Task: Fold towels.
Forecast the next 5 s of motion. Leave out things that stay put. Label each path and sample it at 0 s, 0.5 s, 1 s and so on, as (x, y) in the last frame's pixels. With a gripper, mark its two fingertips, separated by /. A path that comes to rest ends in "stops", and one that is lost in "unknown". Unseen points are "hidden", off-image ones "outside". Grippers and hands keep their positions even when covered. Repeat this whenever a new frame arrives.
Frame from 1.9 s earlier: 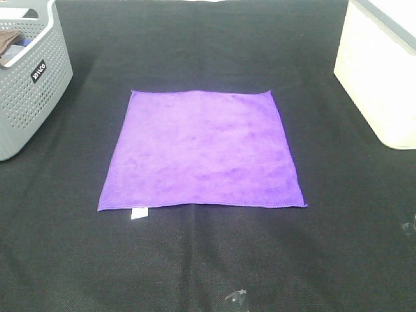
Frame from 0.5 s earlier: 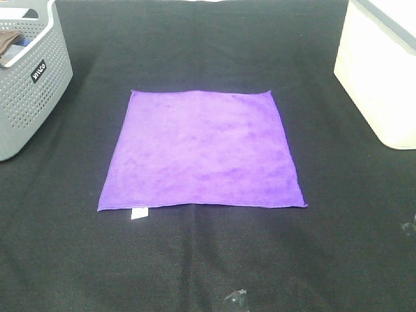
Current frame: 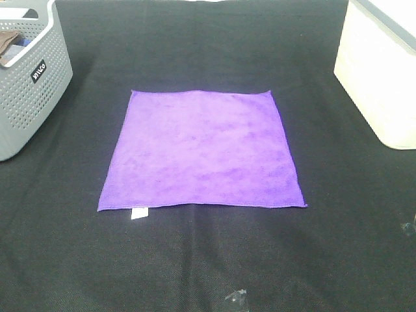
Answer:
left gripper: outside outside outside outside outside (0, 168)/(44, 151) (25, 175)/(70, 158) (51, 182)/(97, 166) (77, 189)/(124, 174) (85, 190)/(131, 174) (112, 192)/(156, 177)
right gripper: outside outside outside outside outside (344, 157)/(403, 169) (328, 161)/(382, 176) (310, 165)/(360, 184) (292, 169)/(337, 191) (286, 168)/(329, 189) (261, 171)/(300, 186)

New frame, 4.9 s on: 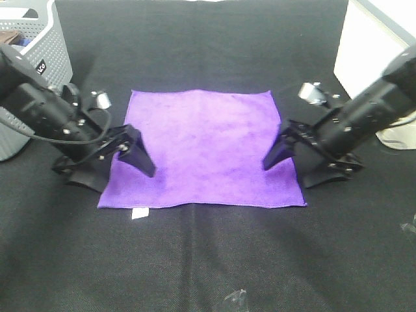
purple towel: (202, 151) (203, 150) (202, 152) (202, 155) (200, 157) (198, 160) (197, 153) (196, 146) (197, 148) stops
left gripper: (107, 191)/(153, 175) (124, 195)/(163, 183) (123, 198)/(146, 191) (121, 201)/(127, 198) (112, 195)/(117, 193) (101, 189)/(107, 186) (115, 159)/(121, 157) (130, 130)/(135, 129) (129, 138)/(135, 136) (111, 137)/(135, 139) (96, 133)/(133, 137)
right gripper: (265, 168)/(305, 186) (251, 179)/(286, 186) (260, 187)/(282, 191) (272, 195)/(278, 196) (276, 174)/(282, 175) (279, 152)/(285, 152) (273, 137)/(279, 136) (267, 123)/(272, 122) (263, 126)/(268, 125) (265, 128)/(283, 127) (270, 128)/(297, 128)

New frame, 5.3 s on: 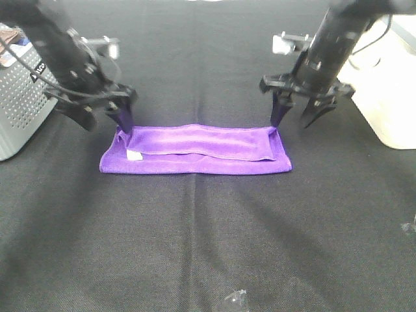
purple towel: (196, 151) (196, 151) (197, 151) (199, 151) (200, 151) (202, 151) (196, 148) (185, 143) (201, 140) (224, 145) (226, 145)
left gripper: (90, 129)/(128, 132) (85, 133)/(116, 124) (101, 139)/(133, 130) (118, 145)/(153, 136) (131, 149)/(169, 142) (138, 153)/(165, 148) (136, 150)/(141, 148) (125, 129)/(130, 127) (166, 117)/(171, 115) (222, 130)/(230, 127) (227, 131)/(245, 128)
right gripper: (274, 126)/(304, 127) (280, 126)/(311, 127) (281, 126)/(312, 127) (281, 126)/(312, 127) (281, 126)/(312, 127) (281, 126)/(312, 127) (283, 116)/(314, 117) (289, 87)/(322, 89) (300, 52)/(334, 54) (309, 29)/(345, 31) (310, 25)/(347, 28)

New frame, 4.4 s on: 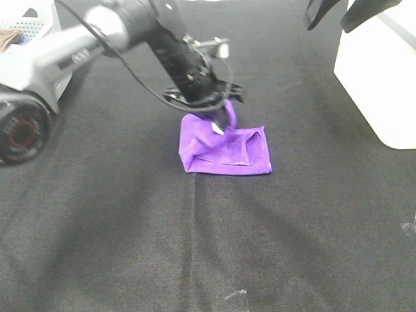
purple towel: (224, 145) (226, 145) (228, 145) (229, 146) stops
left gripper: (222, 129)/(227, 127) (226, 130)/(242, 127) (230, 131)/(257, 128) (238, 134)/(272, 128) (252, 150)/(286, 138) (269, 150)/(300, 135) (243, 102)/(274, 92) (154, 35)/(190, 39) (120, 3)/(155, 4) outside outside
right gripper: (309, 29)/(344, 31) (310, 26)/(346, 28) (311, 23)/(348, 25) (312, 21)/(349, 23) (312, 21)/(349, 23) (312, 21)/(349, 23) (312, 21)/(349, 23) outside outside outside outside

